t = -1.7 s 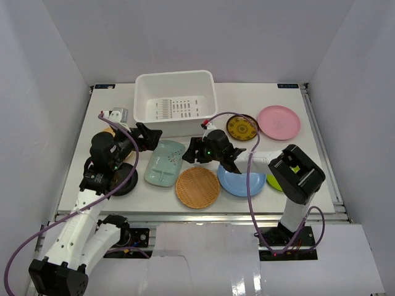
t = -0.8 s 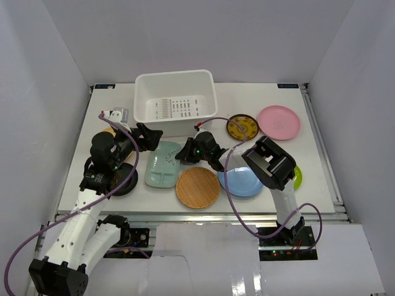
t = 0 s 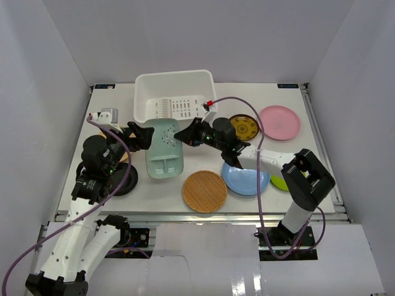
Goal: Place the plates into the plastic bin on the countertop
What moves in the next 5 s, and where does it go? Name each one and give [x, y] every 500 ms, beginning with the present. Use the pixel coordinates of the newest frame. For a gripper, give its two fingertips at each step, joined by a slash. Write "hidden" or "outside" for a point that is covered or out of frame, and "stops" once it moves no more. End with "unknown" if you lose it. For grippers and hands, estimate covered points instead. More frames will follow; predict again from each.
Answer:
mint green rectangular plate: [164, 149] [173, 80] [179, 90] [182, 106] [185, 110] [185, 111] [185, 111] hidden [185, 111] stops
woven wicker plate: [205, 191] [205, 191] [205, 191] [205, 191] [205, 191] [203, 189] [192, 175] [190, 120] [176, 102] [165, 110] [162, 113]
blue plate: [246, 175] [246, 174] [246, 173] [246, 173] [246, 173] [246, 173] [248, 172] [248, 172] [248, 172] [249, 172] [246, 167]
robot's left gripper: [133, 127]/[152, 127] [147, 145]/[163, 144] [165, 175]/[178, 171] [173, 185]/[188, 182] [177, 186]/[192, 185] [187, 187]/[189, 187] [182, 177]/[182, 177] [177, 115]/[177, 115] [153, 101]/[153, 101] [148, 109]/[162, 101] [157, 94]/[175, 92]
robot's right gripper: [176, 134]/[176, 134] [193, 65]/[193, 65] [193, 84]/[193, 84] [189, 97]/[192, 98] [181, 98]/[194, 99] [177, 83]/[193, 82] [193, 110]/[208, 108] [236, 129]/[241, 130] [228, 160]/[241, 159] [223, 175]/[236, 171] [224, 170]/[224, 170]

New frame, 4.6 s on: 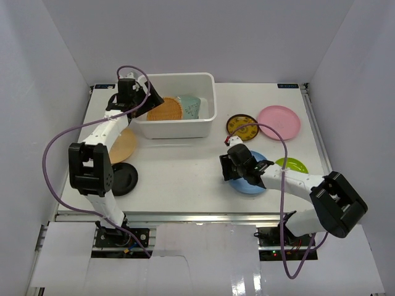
blue plate: [249, 172] [246, 166] [214, 100] [170, 81] [180, 105] [184, 105] stops
pink plate: [279, 123] [279, 123] [279, 123] [279, 123] [279, 123] [279, 123] [278, 123] [281, 122] [287, 117] [206, 55] [170, 97]
robot's left gripper: [147, 108]/[162, 100] [156, 96]/[174, 95] [147, 133]/[165, 134] [149, 149]/[167, 150] [146, 149]/[164, 149] [145, 148]/[163, 149] [148, 149]/[166, 151] [148, 150]/[167, 151] [148, 150]/[167, 152] [136, 147]/[156, 146] [112, 150]/[131, 139]
robot's right gripper: [223, 173]/[234, 170] [223, 170]/[224, 170] [199, 116]/[199, 116] [153, 91]/[153, 91] [152, 110]/[159, 101] [236, 92]/[246, 91] [258, 115]/[270, 116] [259, 114]/[265, 115] [269, 111]/[269, 111] [194, 68]/[194, 68] [162, 111]/[162, 111]

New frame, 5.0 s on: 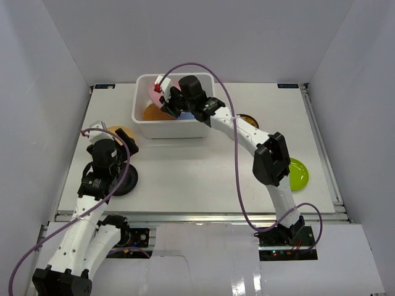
pink plate: [169, 96] [182, 103] [186, 105] [186, 105] [186, 105] [186, 105] [186, 105] hidden hidden hidden hidden
light orange plate: [114, 144] [114, 144] [114, 144] [115, 138] [128, 92] [166, 88] [184, 102] [185, 105] stops
yellow patterned plate with dark rim: [243, 127] [243, 127] [243, 127] [243, 127] [243, 127] [243, 127] [243, 127] [243, 127] [248, 113] [211, 88] [177, 95]
robot's left gripper: [114, 149]/[132, 139] [101, 158]/[116, 144] [102, 165]/[110, 155] [100, 151]/[100, 151] [90, 102]/[90, 102] [151, 89]/[151, 89] [157, 105]/[173, 99] [151, 79]/[168, 75] [151, 128]/[168, 131] [156, 132]/[171, 137] [157, 134]/[172, 139]
robot's right gripper: [162, 108]/[162, 108] [163, 119]/[173, 105] [185, 115]/[197, 101] [195, 117]/[207, 105] [198, 114]/[211, 105] [229, 113]/[243, 113] [257, 127]/[270, 135] [256, 131]/[260, 136] [257, 132]/[257, 133] [231, 78]/[231, 78] [187, 96]/[188, 96]

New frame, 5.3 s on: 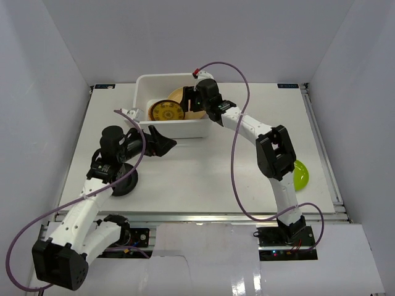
lime green plate: [290, 174] [290, 174] [290, 174] [294, 177] [258, 155] [190, 93] [188, 109] stops
black plate: [120, 179] [120, 179] [120, 179] [120, 179] hidden [120, 179] [120, 179] [120, 179] [121, 180] [130, 173] [169, 101]
robot's left gripper: [163, 139]/[176, 142] [209, 156]/[222, 160] [257, 179]/[269, 184] [277, 174]/[277, 174] [240, 151]/[240, 151] [165, 86]/[165, 86] [156, 107]/[173, 101] [138, 98]/[156, 97] [136, 124]/[155, 125] [133, 124]/[152, 125] [114, 124]/[135, 119]
robot's right gripper: [182, 104]/[194, 102] [237, 66]/[243, 66] [280, 79]/[286, 79] [275, 92]/[281, 92] [266, 95]/[274, 95] [244, 104]/[251, 104] [189, 135]/[198, 131] [146, 172]/[155, 168] [128, 177]/[134, 177] [147, 176]/[147, 176] [189, 100]/[189, 100]

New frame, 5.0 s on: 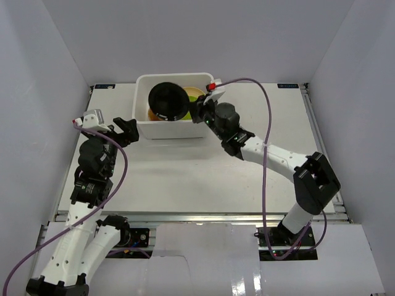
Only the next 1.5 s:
black plate: [169, 101] [178, 100] [185, 106] [187, 106]
robot's left gripper: [114, 124]/[135, 119] [128, 127]/[148, 124] [130, 127]/[150, 125] [140, 120]/[158, 124]
robot's right gripper: [187, 103]/[187, 103] [190, 96]/[193, 95] [191, 90]/[203, 88] [256, 99]/[277, 99]

